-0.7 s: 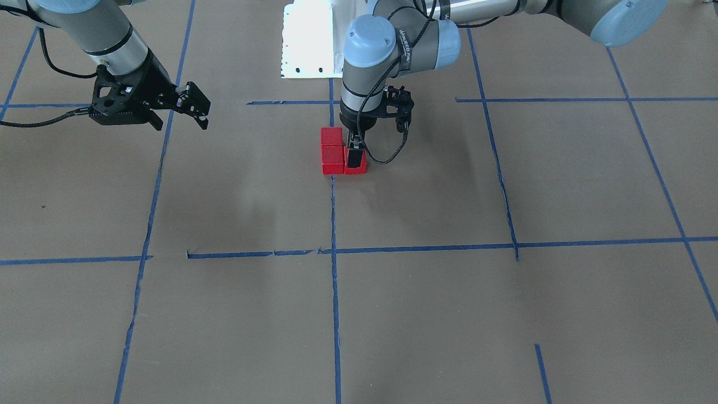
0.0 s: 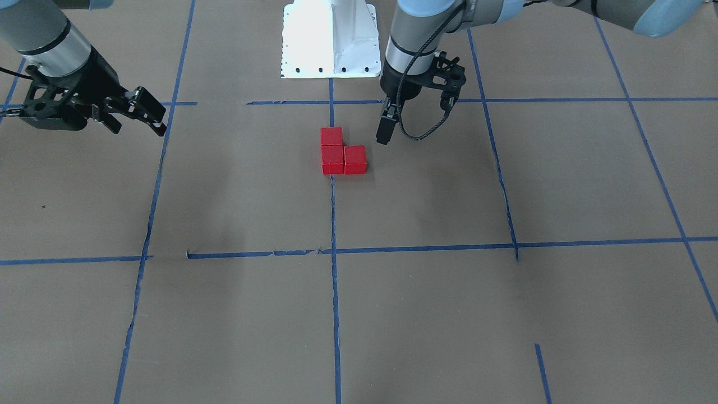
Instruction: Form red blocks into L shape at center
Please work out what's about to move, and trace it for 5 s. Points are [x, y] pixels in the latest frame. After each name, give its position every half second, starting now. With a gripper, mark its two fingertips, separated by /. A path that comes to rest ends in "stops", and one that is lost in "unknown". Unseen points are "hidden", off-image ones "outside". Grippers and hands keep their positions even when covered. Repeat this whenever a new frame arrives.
robot's left gripper: [392, 111]/[381, 143] [460, 114]/[436, 139] [557, 108]/[521, 120] [652, 110]/[608, 115] outside/[680, 123] outside outside outside stops
robot's right gripper: [162, 133]/[120, 131] [93, 140]/[49, 137] [6, 141]/outside outside outside outside outside outside outside outside outside

